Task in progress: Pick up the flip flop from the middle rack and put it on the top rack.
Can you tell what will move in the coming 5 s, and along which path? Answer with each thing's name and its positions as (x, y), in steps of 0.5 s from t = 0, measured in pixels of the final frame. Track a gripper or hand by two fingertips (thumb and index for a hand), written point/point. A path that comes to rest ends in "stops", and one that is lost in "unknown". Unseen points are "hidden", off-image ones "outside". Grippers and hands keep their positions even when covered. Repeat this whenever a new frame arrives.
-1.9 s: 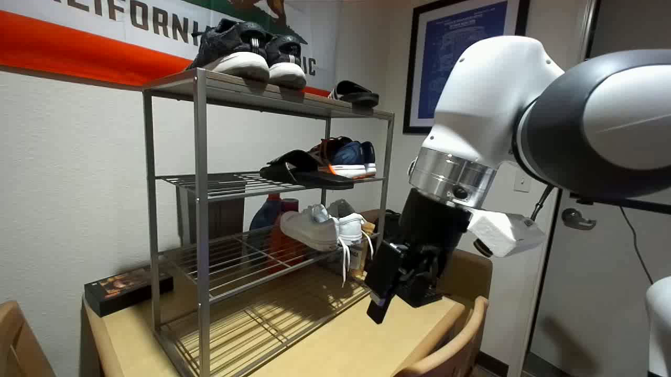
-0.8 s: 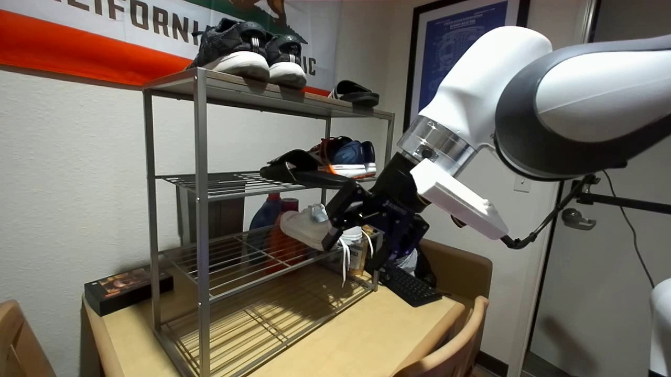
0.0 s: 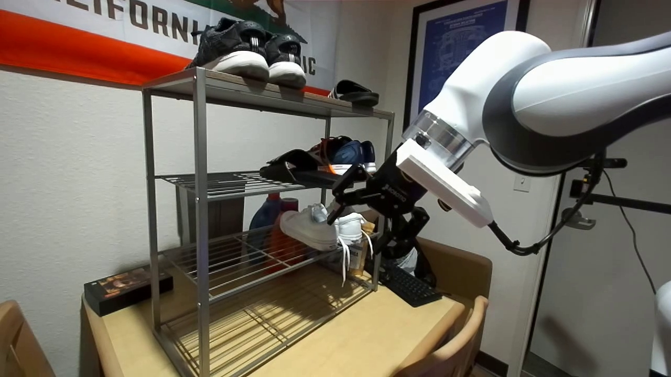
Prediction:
black flip flop: (305, 173) (305, 173) (305, 173) (305, 173) (305, 173) (305, 173) (305, 173) (305, 173) (302, 169) (299, 166) (299, 160)
gripper: (371, 248)/(330, 221) (375, 227)/(342, 190) (383, 187)/(365, 148) (378, 187)/(364, 149) (366, 200)/(352, 164) (356, 200)/(344, 164) (343, 190)/(332, 153) (340, 196)/(328, 160) (336, 192)/(326, 163) (326, 182)/(322, 171) (320, 167)/(318, 157)

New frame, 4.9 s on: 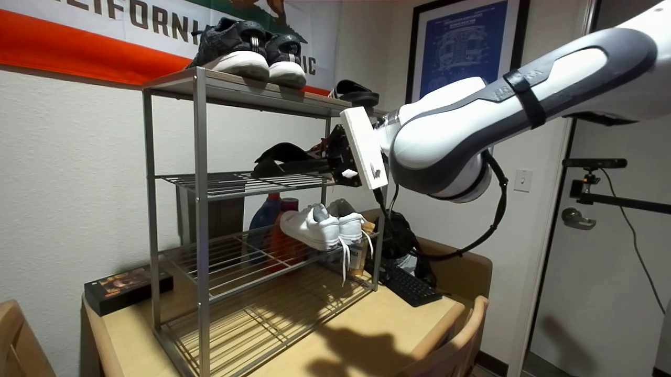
black flip flop: (297, 163) (305, 151) (313, 139) (316, 128) (317, 120) (315, 113) (307, 109) (308, 86) (318, 37) hidden (384, 0)
gripper: (321, 171)/(319, 162) (329, 155)/(327, 144) (352, 146)/(349, 135) (355, 134)/(353, 122) (360, 127)/(357, 114) (368, 115)/(365, 101) (367, 116)/(362, 100) (376, 100)/(372, 82) (401, 54)/(400, 33) outside outside

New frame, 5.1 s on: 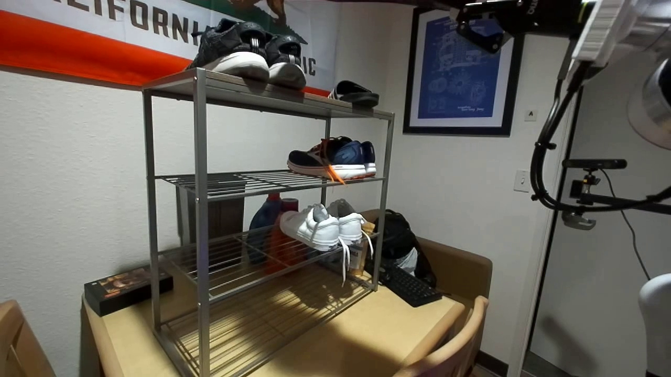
black flip flop: (384, 0) (385, 20) (387, 41) (385, 56) (374, 63) (362, 66) (359, 66) (362, 73) (354, 72) (349, 66) (346, 71)
human hand holding a controller: outside outside outside outside outside outside outside outside (668, 183)/(650, 189) (663, 183)/(642, 192) (657, 187)/(638, 198)
gripper: outside (438, 12)/outside (435, 35)/(440, 23) (420, 70)/(423, 59) (413, 71)/(416, 61) (397, 75)/(399, 64) (400, 72)/(402, 61) (399, 81)/(401, 70) (388, 79)/(390, 69) (382, 70)/(384, 60) (376, 79)/(377, 70)

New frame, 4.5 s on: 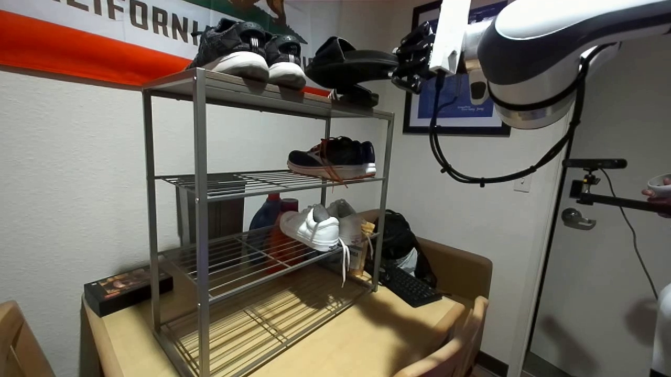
black flip flop: (349, 66) (346, 70) (343, 75) (340, 79) (338, 81) (337, 82) (334, 83) (332, 84) stops
human hand holding a controller: (664, 183)/(643, 192) (657, 186)/(638, 197) (651, 190)/(633, 203) (644, 193)/(629, 209) (640, 198)/(623, 211) (636, 202)/(617, 214) outside outside outside outside outside
gripper: (382, 70)/(384, 60) (376, 79)/(378, 70) (370, 81)/(370, 72) (364, 81)/(365, 72) (360, 79)/(360, 71) (355, 84)/(355, 75) (352, 84)/(352, 76) (347, 89)/(346, 81) (341, 92)/(341, 84) stops

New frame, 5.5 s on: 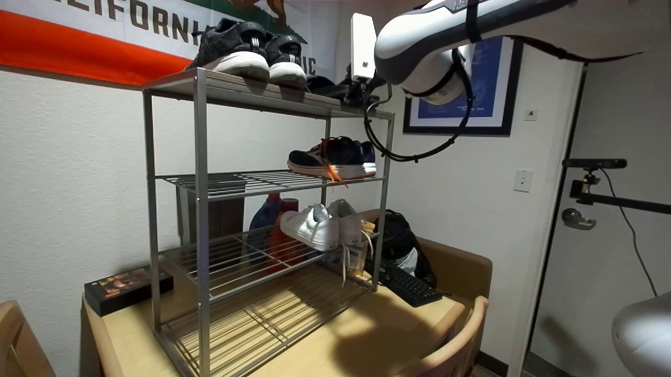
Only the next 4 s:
gripper: (341, 99)/(341, 87) (345, 98)/(346, 69) (351, 92)/(352, 61) (360, 103)/(356, 70) (376, 119)/(367, 84) (402, 158)/(378, 131) (423, 184)/(389, 166) (460, 196)/(422, 188) (460, 212)/(425, 214)

